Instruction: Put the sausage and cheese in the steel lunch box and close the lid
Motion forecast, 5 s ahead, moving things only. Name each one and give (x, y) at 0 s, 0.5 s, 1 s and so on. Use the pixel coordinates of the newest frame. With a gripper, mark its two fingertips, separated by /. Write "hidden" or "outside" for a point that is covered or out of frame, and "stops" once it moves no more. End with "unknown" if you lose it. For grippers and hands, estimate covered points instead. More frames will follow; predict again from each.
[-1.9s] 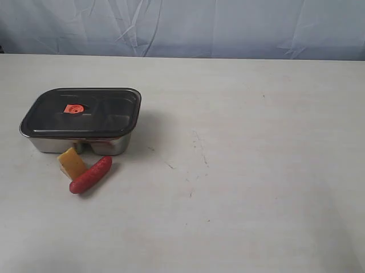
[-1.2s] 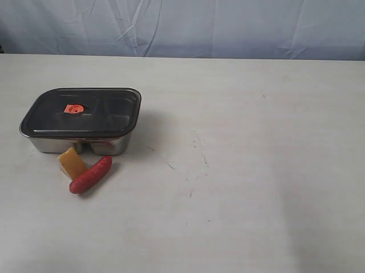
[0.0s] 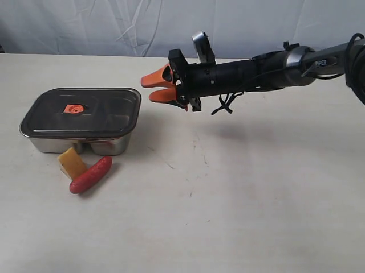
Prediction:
dark lid with orange seal: (82, 113) (82, 113) (81, 113) (80, 112) (80, 112) (78, 110) (94, 99) (102, 87) (168, 56) (191, 74) (184, 98)
robot's right gripper: (141, 81)/(151, 97) (137, 99)/(149, 113) (128, 110)/(141, 124) (120, 110)/(132, 125) (123, 115)/(128, 121) (119, 114)/(123, 120) (132, 94)/(135, 100) (134, 83)/(137, 89) (199, 6)/(205, 7) (208, 64)/(213, 57) (199, 84)/(202, 76)

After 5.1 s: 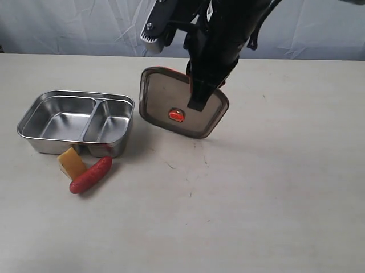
dark lid with orange seal: (182, 102) (179, 119) (182, 131) (182, 132) (182, 134) (183, 143) (184, 149) stops
robot's right gripper: (194, 94)/(197, 85) (189, 133)/(192, 124) (188, 160)/(192, 150) (187, 165)/(190, 155) (190, 179)/(193, 170) (191, 181)/(194, 171) (189, 186)/(195, 169) (174, 120)/(175, 120) (172, 101)/(173, 100) (211, 85)/(211, 84) (224, 86)/(224, 86)

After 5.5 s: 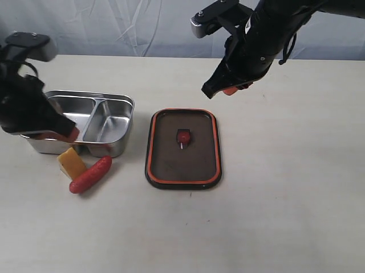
red sausage: (91, 175) (91, 175) (91, 175) (91, 175) (93, 176) (96, 178) (98, 167) (79, 104) (76, 111) (72, 119) (77, 126)
robot's left gripper: (75, 136)/(75, 136) (79, 154)/(79, 154) (84, 165)/(101, 175) (89, 163)/(105, 174) (91, 174)/(106, 184) (91, 180)/(106, 190) (98, 183)/(110, 192) (76, 107)/(91, 116) (61, 116)/(76, 122) (65, 125)/(80, 131) (60, 129)/(82, 138)
robot's right gripper: (227, 91)/(227, 90) (228, 93)/(228, 93) (233, 100)/(233, 100) (233, 101)/(233, 101) (234, 101)/(234, 101) (234, 102)/(234, 102) (236, 106)/(237, 106) (239, 100)/(240, 100) stops

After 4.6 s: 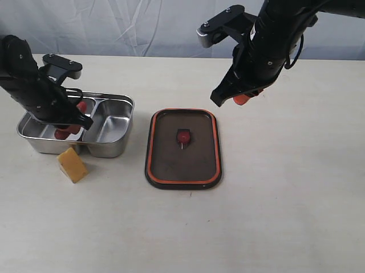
red sausage: (71, 121) (79, 127) stops
yellow cheese wedge: (72, 165) (72, 165) (72, 165) (72, 165) (72, 165) (73, 165) (75, 165) (78, 165) (82, 164) (86, 167) (87, 171)
robot's left gripper: (65, 125)/(80, 131) (60, 129)/(81, 138) (32, 98)/(58, 108) (41, 140)/(64, 152) (50, 147)/(72, 158) (57, 152)/(77, 164) (67, 161)/(85, 172) (69, 170)/(87, 180) (75, 168)/(95, 174) (75, 179)/(94, 186) (75, 184)/(93, 190)
robot's right gripper: (239, 101)/(239, 100) (239, 100)/(239, 100) (239, 100)/(239, 100) (236, 93)/(236, 93) stops

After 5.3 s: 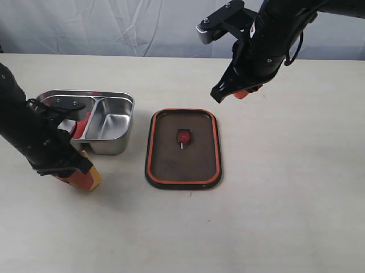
yellow cheese wedge: (87, 173) (82, 183) (78, 192) (77, 193) (77, 193) (77, 193) (77, 193) (77, 193) (74, 193) (64, 195) (63, 187)
robot's left gripper: (74, 182)/(92, 189) (70, 189)/(86, 197) (66, 186)/(66, 186) (60, 186)/(71, 190) (59, 179)/(82, 180) (52, 185)/(78, 190) (61, 183)/(92, 184) (48, 190)/(92, 187) (51, 196)/(94, 194) (55, 200)/(84, 199) (54, 192)/(83, 192)

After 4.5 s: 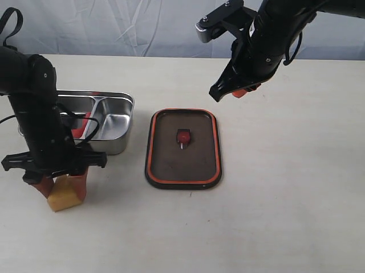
dark lid with orange seal: (184, 149) (184, 149) (184, 149) (184, 149) (184, 149) (184, 149) (184, 149) (184, 149) (184, 149) (184, 149) (192, 151)
yellow cheese wedge: (64, 195) (63, 187) (64, 160) (87, 124) (108, 103) (112, 126) (111, 128) (109, 130) stops
robot's left gripper: (55, 200)/(84, 199) (54, 192)/(83, 192) (56, 162)/(85, 163) (74, 112)/(99, 116) (100, 98)/(123, 101) (97, 101)/(124, 105) (94, 91)/(95, 91) (81, 105)/(81, 105) (68, 108)/(69, 108) (68, 110)/(68, 110) (66, 112)/(67, 112)
robot's right gripper: (237, 93)/(237, 93) (237, 93)/(237, 93) (237, 93)/(237, 93) (237, 94)/(238, 94) (242, 100)/(242, 100) (242, 101)/(242, 101) (287, 81)/(287, 81) (255, 99)/(273, 100) (225, 90)/(240, 89) (207, 112)/(221, 108) (206, 120)/(212, 117)

